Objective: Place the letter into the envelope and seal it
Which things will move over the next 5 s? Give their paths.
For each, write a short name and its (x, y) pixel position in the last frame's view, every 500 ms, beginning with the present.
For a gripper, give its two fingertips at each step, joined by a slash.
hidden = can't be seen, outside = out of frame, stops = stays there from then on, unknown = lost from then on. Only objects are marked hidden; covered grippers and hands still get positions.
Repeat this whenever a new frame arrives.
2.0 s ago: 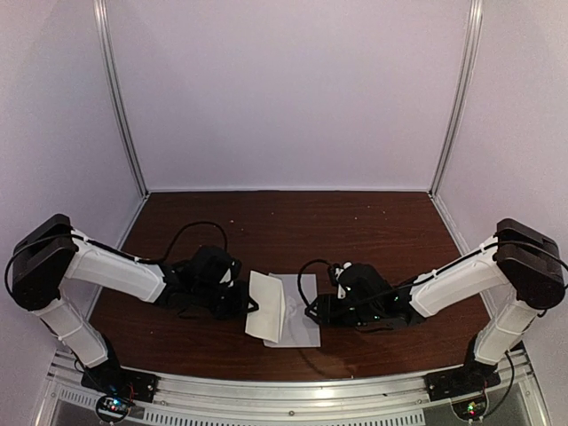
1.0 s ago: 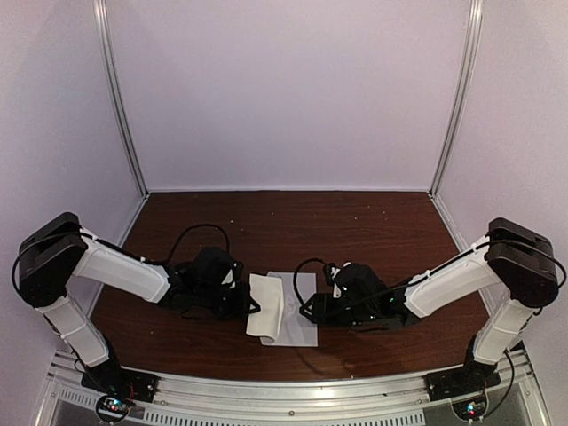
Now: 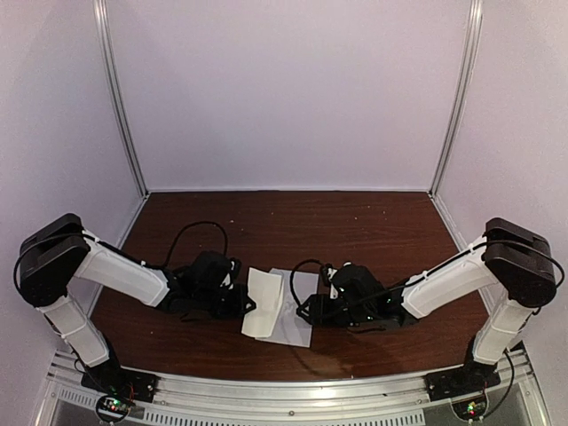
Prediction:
folded cream letter: (263, 304) (264, 304) (264, 305) (263, 306) (262, 306) (261, 305) (260, 307) (260, 310) (262, 312) (271, 313) (270, 314)
pale lavender envelope: (283, 307) (282, 307) (282, 307) (281, 308) (278, 308) (271, 306) (272, 310) (273, 313) (273, 316) stops
robot's left gripper: (255, 306)/(255, 306) (257, 307)/(257, 307) (258, 308)/(258, 308) (255, 310)/(255, 310) (254, 310)/(254, 310) (258, 312)/(258, 312) (256, 313)/(256, 313) (248, 313)/(248, 313) (253, 315)/(253, 315) (262, 315)/(262, 315) (247, 304)/(262, 304)
robot's right gripper: (297, 313)/(313, 316) (296, 313)/(313, 316) (296, 313)/(313, 316) (295, 314)/(312, 317) (293, 315)/(312, 317) (284, 312)/(302, 315) (289, 313)/(307, 315) (291, 312)/(310, 314) (288, 312)/(306, 314) (285, 310)/(303, 312) (296, 298)/(315, 300)

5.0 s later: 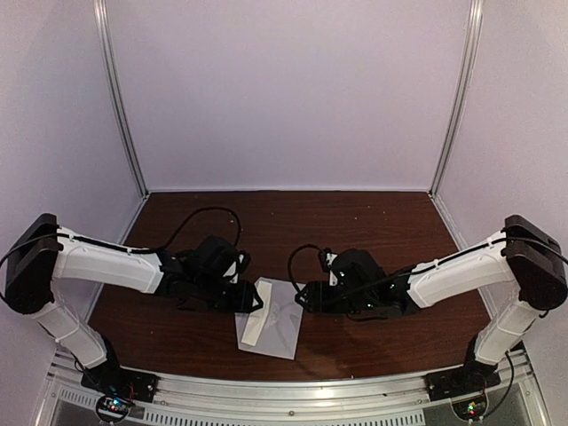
robot's left gripper: (248, 305)/(262, 305) (249, 305)/(260, 305) (249, 308)/(260, 308) (251, 310)/(259, 311) (253, 311)/(256, 311) (256, 311)/(258, 312) (259, 310)/(261, 310) (255, 296)/(265, 296) (254, 285)/(264, 285) (260, 289)/(266, 288) (263, 289)/(266, 289)
robot's right gripper: (296, 299)/(315, 301) (295, 308)/(313, 310) (292, 318)/(307, 320) (290, 317)/(304, 319) (289, 318)/(302, 320) (287, 317)/(298, 319) (286, 317)/(298, 319) (298, 306)/(315, 308) (294, 299)/(310, 301) (293, 295)/(308, 296) (289, 293)/(304, 294)

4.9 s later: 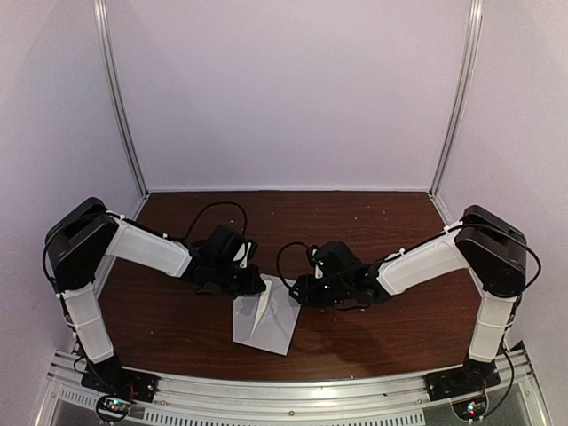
robot's left gripper: (263, 288)/(266, 288) (266, 290)/(268, 290) (257, 287)/(266, 285) (254, 314)/(264, 313) (258, 313)/(267, 312) (260, 316)/(268, 315) (264, 316)/(271, 315) (245, 285)/(268, 284) (194, 182)/(221, 181) (175, 194)/(201, 192) (176, 194)/(202, 192)
robot's right gripper: (290, 293)/(304, 295) (287, 291)/(301, 293) (290, 290)/(306, 291) (293, 313)/(308, 314) (290, 314)/(303, 316) (287, 314)/(299, 316) (287, 313)/(299, 315) (291, 291)/(309, 292) (336, 245)/(370, 244) (352, 276)/(381, 274) (348, 282)/(366, 280)

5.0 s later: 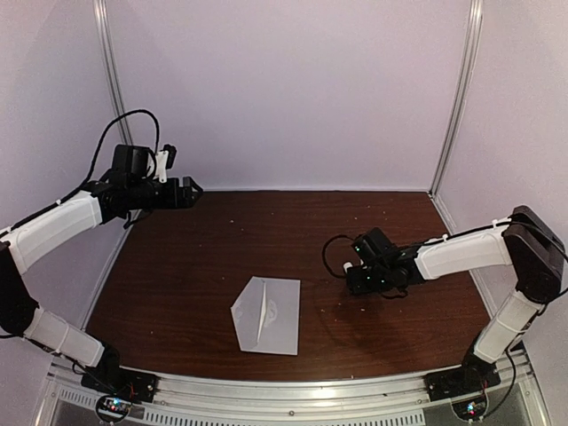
green and white glue stick: (353, 278) (352, 270) (348, 250) (310, 210) (277, 203) (264, 203) (259, 203) (255, 205) (256, 207) (269, 219) (280, 242)
small white glue cap: (348, 267) (347, 258) (344, 236) (305, 194) (273, 184) (261, 184) (254, 183) (250, 186) (251, 188) (267, 202) (283, 226)
robot's left gripper: (176, 194)/(202, 192) (177, 195)/(203, 193) (189, 175)/(210, 174) (237, 189)/(247, 196) (253, 194)/(253, 207) (258, 201)/(256, 210) (260, 205)/(259, 210) (259, 206)/(259, 208) (260, 206)/(259, 208) (274, 219)/(276, 223) (282, 242)/(285, 247)
robot's right gripper: (348, 282)/(367, 280) (352, 284)/(358, 283) (347, 257)/(354, 257) (309, 221)/(315, 221) (275, 217)/(281, 216) (262, 218)/(269, 216) (254, 219)/(260, 217) (252, 220)/(259, 218) (247, 225)/(269, 220) (282, 198)/(306, 197) (283, 218)/(299, 216)

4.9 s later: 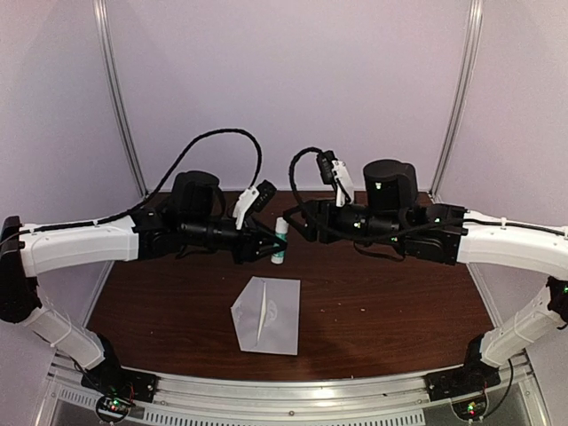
green and white glue stick: (280, 241) (281, 247) (280, 247) (277, 242) (279, 242) (280, 242) (281, 241) (249, 208) (215, 176) (211, 173) (211, 173)
small white glue cap: (282, 225) (285, 231) (286, 231) (284, 225) (287, 223) (300, 215) (320, 204) hidden hidden hidden hidden
robot's left gripper: (282, 240)/(285, 245) (284, 245)/(287, 251) (284, 246)/(287, 251) (285, 247)/(290, 254) (287, 248)/(290, 254) (293, 246)/(296, 252) (295, 249)/(298, 254) (264, 218)/(268, 222) (220, 174)/(225, 177) stops
robot's right gripper: (285, 214)/(302, 212) (277, 228)/(290, 226) (279, 227)/(286, 226) (277, 220)/(284, 220) (279, 220)/(286, 219) (288, 218)/(295, 218) (305, 206)/(312, 206) (354, 207)/(361, 208) (412, 271)/(419, 273) (423, 281)/(430, 284) (421, 288)/(430, 291)

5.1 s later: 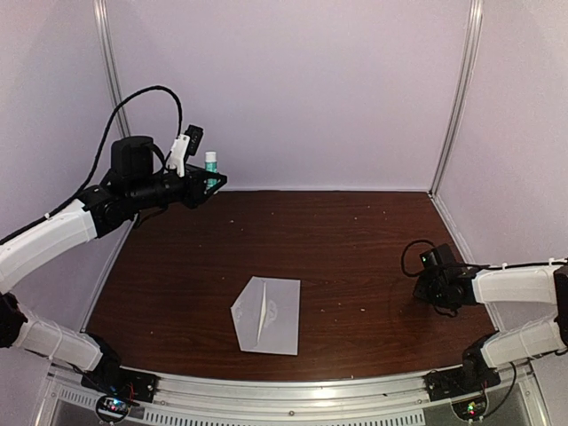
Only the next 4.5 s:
green and white glue stick: (211, 173) (210, 173) (207, 176) (215, 175) (248, 193) (264, 192) (273, 205) (282, 222) (293, 226) (309, 210)
robot's left gripper: (220, 177)/(225, 179) (219, 177)/(224, 179) (215, 180)/(220, 182) (225, 178)/(229, 180) (259, 197)/(263, 200) (278, 197)/(281, 198) (288, 211)/(290, 214) (296, 229)/(298, 233) (302, 237)/(305, 241) (293, 225)/(306, 238)
robot's right gripper: (420, 287)/(432, 292) (412, 282)/(439, 293) (412, 256)/(440, 270) (397, 216)/(419, 225) (354, 213)/(365, 211) (314, 248)/(319, 239) (304, 216)/(310, 210) (285, 212)/(291, 208) (279, 219)/(283, 217) (300, 199)/(305, 198)

